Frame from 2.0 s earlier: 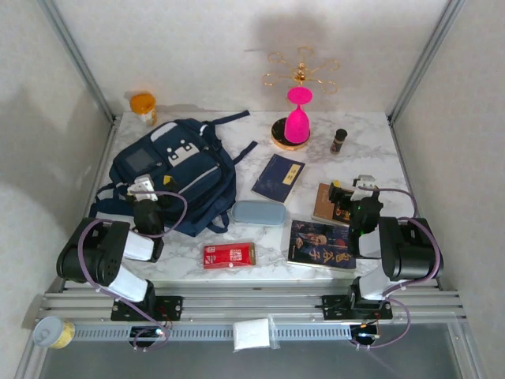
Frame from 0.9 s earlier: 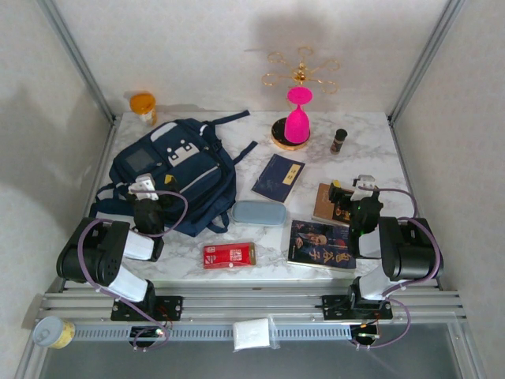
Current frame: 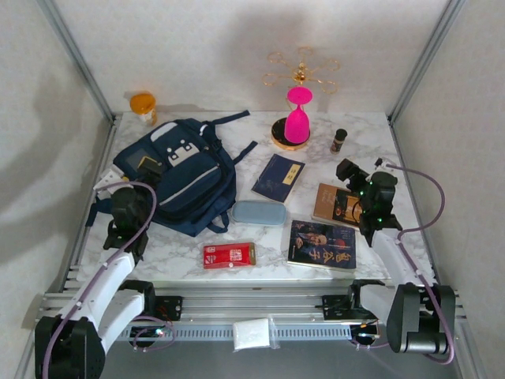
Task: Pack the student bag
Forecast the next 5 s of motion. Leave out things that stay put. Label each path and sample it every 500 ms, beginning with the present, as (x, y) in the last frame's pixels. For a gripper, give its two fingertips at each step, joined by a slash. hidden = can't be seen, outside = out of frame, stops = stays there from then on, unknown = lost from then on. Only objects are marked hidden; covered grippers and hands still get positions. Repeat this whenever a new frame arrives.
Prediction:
navy blue backpack: (174, 175) (174, 175) (174, 175) (166, 175) (156, 175) (152, 175) (153, 176) (155, 178) (156, 183) (161, 194) (163, 198)
robot's left gripper: (126, 177)/(145, 159) (186, 203)/(203, 187) (220, 206)/(237, 190) (192, 210)/(207, 190) (161, 214)/(181, 196) (196, 189)/(217, 185) (199, 179)/(214, 179) (205, 176)/(205, 176) (208, 181)/(208, 181) (200, 207)/(205, 208) (187, 205)/(201, 200)
robot's right gripper: (346, 162)/(366, 175) (287, 179)/(309, 188) (275, 179)/(297, 188) (270, 178)/(294, 185) (248, 191)/(272, 197) (262, 179)/(285, 187) (266, 178)/(289, 187) (268, 177)/(291, 186) (274, 176)/(296, 187) (238, 184)/(257, 194) (218, 177)/(231, 185)

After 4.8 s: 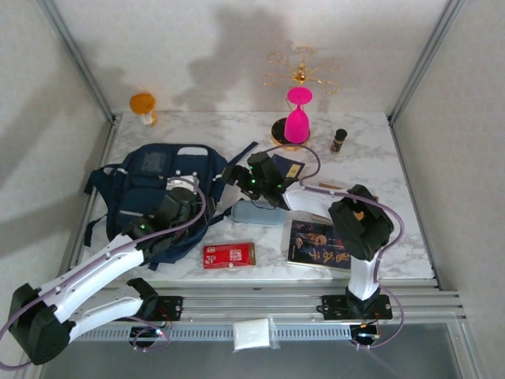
navy blue backpack: (163, 198) (163, 199) (173, 185) (195, 180) (194, 178) (194, 178) (193, 178) (193, 173) (192, 168) (197, 169) (198, 170)
robot's left gripper: (195, 201)/(209, 200) (179, 225)/(192, 216) (173, 224)/(185, 214) (172, 182)/(188, 173) (205, 214)/(221, 211) (221, 220)/(235, 218) (225, 201)/(233, 200) (223, 199)/(223, 199) (210, 213)/(211, 213) (219, 209)/(219, 209) (219, 207)/(220, 207)
robot's right gripper: (225, 177)/(240, 186) (209, 181)/(218, 186) (221, 177)/(222, 177) (237, 179)/(237, 180) (235, 177)/(236, 177) (235, 176)/(235, 176) (234, 175)/(235, 175) (232, 168)/(233, 169) (234, 153)/(234, 154) (240, 162)/(252, 174) (226, 185)/(239, 196)

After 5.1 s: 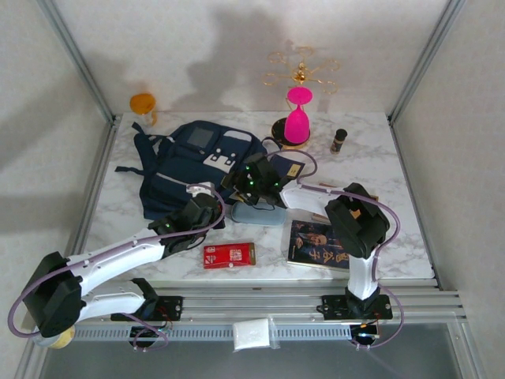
navy blue backpack: (198, 170) (195, 168) (201, 163) (207, 164) (200, 164) (189, 164) (193, 162) (201, 160) (201, 160) (193, 162) (184, 163)
robot's left gripper: (219, 207)/(219, 207) (209, 214)/(209, 214) (195, 221)/(195, 221) (211, 207)/(211, 207) (213, 206)/(213, 206) (193, 209)/(193, 208) (197, 211)/(197, 211) (201, 205)/(201, 205) (202, 204)/(202, 204) (200, 205)/(200, 205) (181, 205)/(182, 205)
robot's right gripper: (224, 185)/(236, 194) (226, 181)/(227, 182) (235, 166)/(235, 166) (234, 174)/(251, 184) (223, 185)/(238, 200) (206, 192)/(207, 193) (239, 175)/(240, 175) (230, 177)/(247, 184) (218, 183)/(239, 199) (220, 188)/(221, 188) (221, 178)/(222, 179)

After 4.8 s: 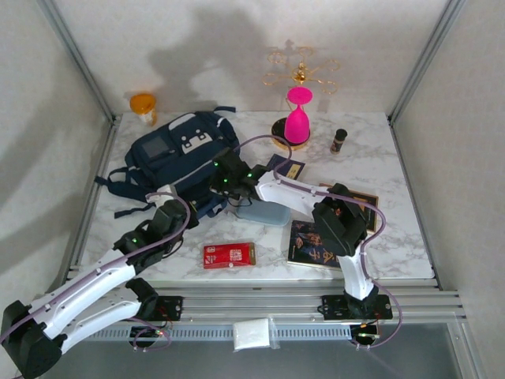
navy blue backpack: (182, 163) (186, 162) (189, 161) (195, 152) (197, 147) (197, 146) (198, 145) (198, 146) (198, 145) (200, 151) (204, 161)
robot's left gripper: (188, 205)/(188, 205) (161, 206)/(162, 206) (146, 205)/(146, 205) (164, 202)/(177, 195) (177, 188)/(190, 188) (182, 180)/(192, 180) (185, 171)/(187, 171) (178, 176)/(179, 176) (170, 176)/(171, 176) (174, 182)/(174, 181) (187, 189)/(188, 189)
robot's right gripper: (214, 187)/(214, 187) (227, 171)/(228, 172) (230, 173)/(230, 173) (232, 149)/(233, 150) (237, 142)/(238, 142) (234, 136)/(235, 136) (235, 136)/(236, 137) (236, 137)/(237, 138) (234, 139)/(234, 140) (236, 143)/(250, 150) (232, 187)/(257, 199)

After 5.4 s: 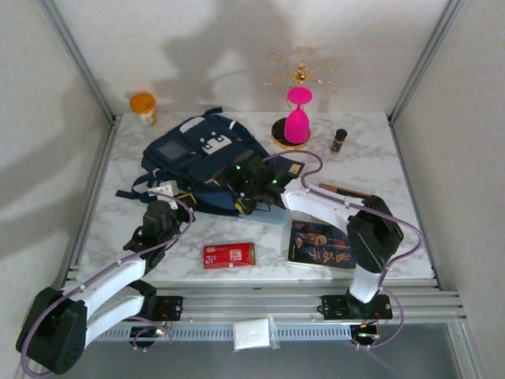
navy blue backpack: (204, 164) (180, 164) (168, 164) (168, 166) (168, 171) (170, 175) (173, 176) (173, 177) (186, 178) (200, 178) (200, 178)
light blue pencil case: (263, 211) (263, 211) (263, 211) (263, 211) (263, 211) (263, 211) (263, 211) (263, 211) (274, 208) (292, 205) (292, 205)
navy book with yellow label: (279, 178) (279, 178) (279, 178) (279, 178) (279, 178) (279, 178) (279, 178) (279, 178) (283, 174) (289, 168) (289, 168)
dark illustrated book: (322, 246) (322, 246) (322, 246) (322, 246) (322, 246) (322, 246) (322, 246) (322, 246) (326, 248) (332, 252) (332, 252)
robot's left gripper: (190, 195)/(190, 195) (184, 198)/(184, 197) (180, 194)/(180, 193) (172, 189)/(173, 188) (157, 195)/(158, 194) (154, 197)/(166, 188) (168, 209)/(180, 199) (151, 198)/(162, 187) (180, 191)/(196, 181) (167, 196)/(185, 183) (238, 207)/(254, 202)
robot's right gripper: (218, 182)/(236, 203) (221, 181)/(221, 182) (221, 176)/(222, 176) (217, 185)/(217, 185) (200, 200)/(201, 200) (212, 176)/(230, 186) (219, 177)/(232, 180) (201, 204)/(210, 205) (244, 182)/(263, 187) (303, 190)/(323, 203) (328, 200)/(345, 220)

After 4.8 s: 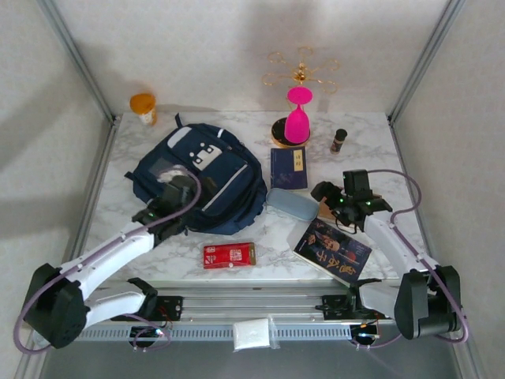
navy blue backpack: (200, 178) (200, 178) (184, 169) (181, 167) (181, 167) (181, 167) (181, 167) (182, 170) stops
orange and black book: (350, 208) (350, 208) (350, 206) (348, 195) (348, 195) (347, 189) (350, 188) (359, 191) (342, 187) (307, 179) (271, 171)
robot's left gripper: (190, 193)/(207, 183) (265, 215)/(280, 212) (228, 212)/(242, 207) (238, 210)/(255, 206) (248, 208)/(267, 205) (248, 208)/(268, 205) (250, 206)/(270, 203) (248, 198)/(268, 194) (230, 179)/(249, 172) (218, 168)/(236, 157) (225, 175)/(235, 160)
robot's right gripper: (317, 194)/(335, 211) (344, 206)/(357, 229) (347, 203)/(357, 227) (361, 189)/(370, 209) (351, 202)/(354, 217) (351, 203)/(352, 208) (357, 198)/(357, 198) (365, 185)/(365, 185) (357, 163)/(357, 163) (323, 150)/(323, 150) (280, 152)/(280, 152)

